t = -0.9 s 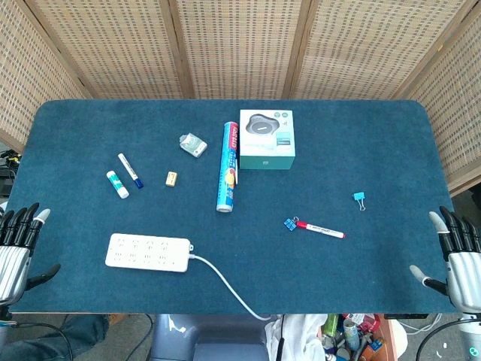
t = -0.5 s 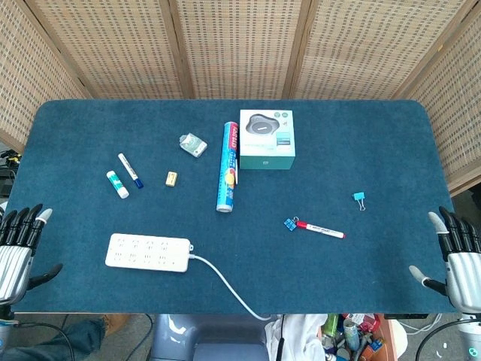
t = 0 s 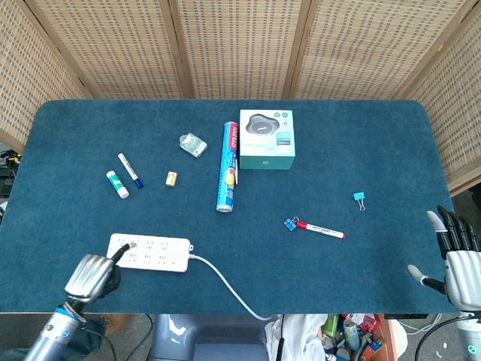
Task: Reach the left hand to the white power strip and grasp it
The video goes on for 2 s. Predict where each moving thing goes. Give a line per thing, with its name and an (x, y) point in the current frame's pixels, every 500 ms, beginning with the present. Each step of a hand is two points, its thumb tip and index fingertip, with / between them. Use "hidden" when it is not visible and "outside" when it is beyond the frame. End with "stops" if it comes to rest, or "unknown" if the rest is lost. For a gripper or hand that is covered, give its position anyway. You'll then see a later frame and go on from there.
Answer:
left robot hand: (118, 270)/(135, 244) (153, 271)/(167, 254) (159, 270)/(174, 253) (125, 245)/(144, 223) (69, 255)/(54, 203)

